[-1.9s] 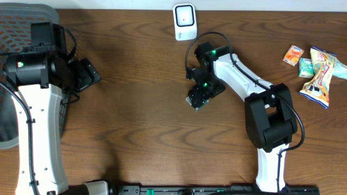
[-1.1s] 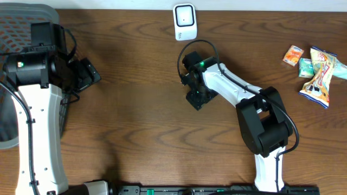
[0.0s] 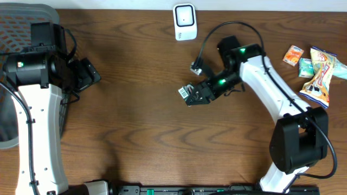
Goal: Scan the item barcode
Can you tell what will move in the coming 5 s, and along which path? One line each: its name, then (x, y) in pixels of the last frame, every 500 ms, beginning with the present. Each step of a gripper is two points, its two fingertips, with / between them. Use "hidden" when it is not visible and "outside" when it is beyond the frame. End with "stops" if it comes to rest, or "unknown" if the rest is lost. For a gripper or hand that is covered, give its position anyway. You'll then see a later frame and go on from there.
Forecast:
small dark green box with round white label: (188, 92) (188, 82) (187, 80) (187, 81) (189, 84) (205, 103) (212, 111) (212, 111) (213, 111) (212, 113) (213, 115)
right gripper: (188, 89)/(189, 103) (188, 87)/(188, 95) (187, 85)/(187, 94) (187, 86)/(187, 95) (190, 87)/(190, 98) (202, 100)/(207, 110) (205, 104)/(219, 115) (203, 99)/(224, 114) (200, 94)/(230, 112) (203, 104)/(226, 121) (204, 107)/(224, 122)

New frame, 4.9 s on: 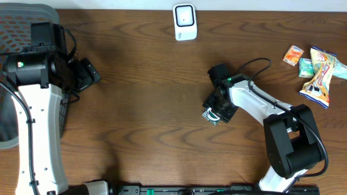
small dark green box with round white label: (213, 115) (213, 116) (213, 116) (213, 116) (213, 116) (212, 117) (211, 117) (209, 115) (197, 79) (198, 34) (190, 14)
right gripper: (205, 107)/(223, 121) (200, 107)/(227, 126) (203, 112)/(222, 125) (203, 112)/(224, 123) (202, 111)/(227, 121) (202, 112)/(223, 122) (200, 112)/(223, 123) (200, 112)/(220, 120) (193, 72)/(197, 86) (192, 34)/(201, 37) (184, 14)/(197, 13)

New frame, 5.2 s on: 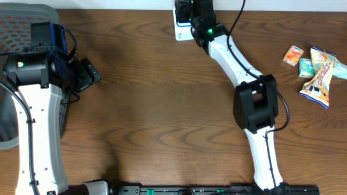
small dark green box with round white label: (183, 12) (184, 12) (185, 12) (232, 18) (279, 27) (286, 40) (293, 53) hidden (296, 58) stops
right gripper: (178, 10)/(190, 10) (178, 10)/(191, 10) (180, 10)/(192, 10) (227, 15)/(237, 20) (276, 22)/(284, 31) (283, 28)/(299, 39) (290, 33)/(314, 47) (275, 43)/(278, 67) (267, 114)/(285, 131) (267, 151)/(298, 160) (267, 153)/(304, 158)

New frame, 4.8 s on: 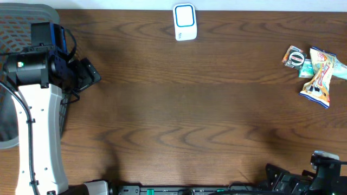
right gripper: (268, 165)/(304, 171) (265, 136)/(305, 139) (254, 134)/(291, 133) (252, 121)/(288, 116) (248, 111)/(283, 105) (247, 108)/(282, 104) (246, 111)/(279, 108) (248, 111)/(281, 109) stops

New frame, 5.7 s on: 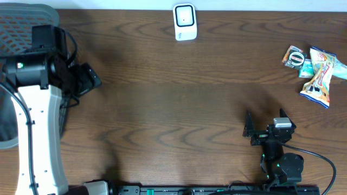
left gripper: (99, 84)/(87, 66) (118, 112)/(113, 93) (123, 117)/(112, 102) (126, 117)/(105, 106) (128, 117)/(98, 110) (127, 108)/(93, 102) (127, 108)/(94, 102) (129, 110)/(98, 106) stops

